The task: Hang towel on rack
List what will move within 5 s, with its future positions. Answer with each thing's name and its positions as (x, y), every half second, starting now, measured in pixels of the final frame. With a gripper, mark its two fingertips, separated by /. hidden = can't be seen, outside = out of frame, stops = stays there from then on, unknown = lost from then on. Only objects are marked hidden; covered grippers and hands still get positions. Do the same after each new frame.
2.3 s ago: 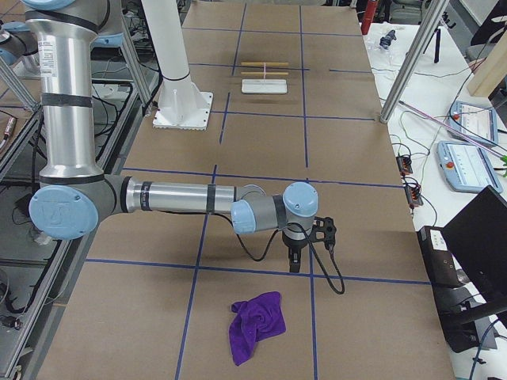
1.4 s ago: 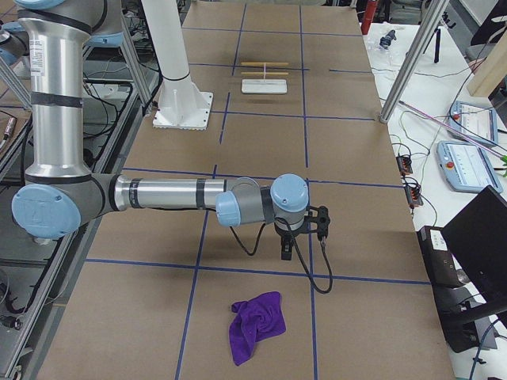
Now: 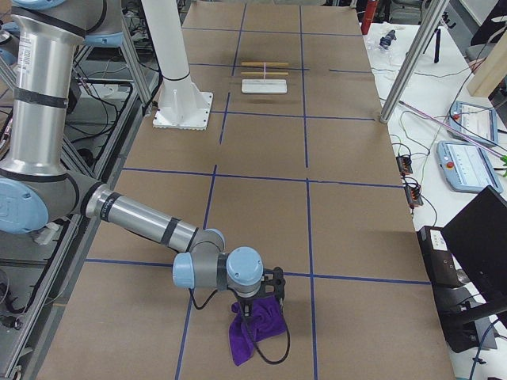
purple towel: (256, 323) (256, 323) (256, 323) (256, 323) (256, 323) (256, 323) (256, 323) (256, 321) (261, 301) (268, 267) (281, 209)
robot's right gripper: (247, 285)/(247, 313) (235, 298)/(232, 324) (237, 303)/(234, 327) (243, 307)/(239, 331) (242, 309)/(239, 330) (242, 310)/(239, 328) (241, 315)/(240, 322) (241, 315)/(241, 315) (255, 286)/(255, 287) (265, 228)/(265, 229) (283, 166)/(283, 166)

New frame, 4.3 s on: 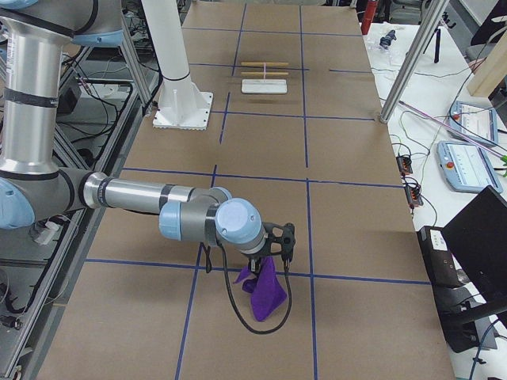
purple towel: (264, 288) (276, 230) (289, 172) (293, 129) (285, 108) (281, 98) (279, 92) stops
robot's left gripper: outside outside outside (308, 6)/(313, 4) (296, 26)/(305, 19) (285, 41)/(299, 33) (279, 55)/(295, 49) (277, 62)/(293, 57) (273, 68)/(288, 63) (276, 69)/(285, 66) (280, 66)/(280, 66)
robot's right gripper: (262, 251)/(262, 252) (275, 187)/(275, 187) (294, 132)/(294, 133) (297, 93)/(296, 94) (288, 71)/(288, 72) (283, 61)/(283, 61) (281, 58)/(281, 59) (279, 56)/(279, 57) stops

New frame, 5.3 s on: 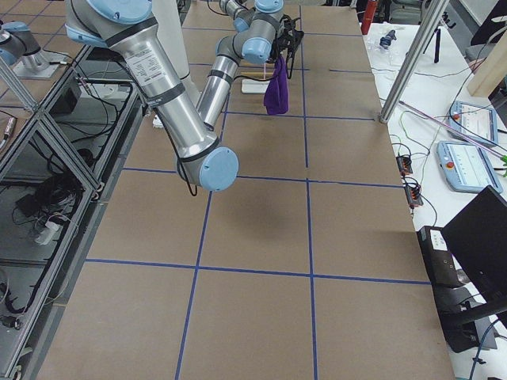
purple towel: (276, 89) (273, 87) (268, 79) (262, 67) (262, 67) (263, 70) (263, 72) stops
robot's left gripper: (278, 63)/(279, 62) (273, 55)/(274, 55) (266, 52)/(266, 52) (265, 34)/(265, 34) (271, 32)/(272, 32) (274, 39)/(275, 39) (273, 41)/(277, 39) (283, 27)/(284, 29) (294, 1)/(290, 8) outside outside
robot's right gripper: (277, 59)/(276, 62) (287, 61)/(277, 79) (296, 70)/(287, 89) (298, 74)/(289, 93) (299, 76)/(289, 95) (299, 76)/(290, 95) (301, 82)/(291, 101) (305, 118)/(299, 137) (304, 168)/(305, 189) (299, 211)/(304, 235) (289, 222)/(294, 249)

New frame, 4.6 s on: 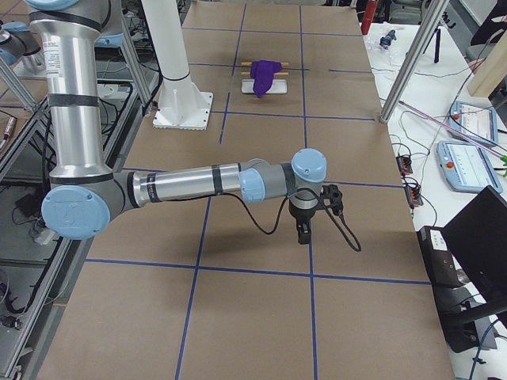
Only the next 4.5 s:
robot's right gripper: (297, 216)/(301, 241) (290, 222)/(294, 247) (292, 220)/(297, 245) (290, 220)/(294, 245) (289, 219)/(292, 244) (288, 218)/(292, 243) (288, 217)/(292, 242) (289, 217)/(293, 241) (288, 217)/(291, 242) (284, 220)/(287, 245)

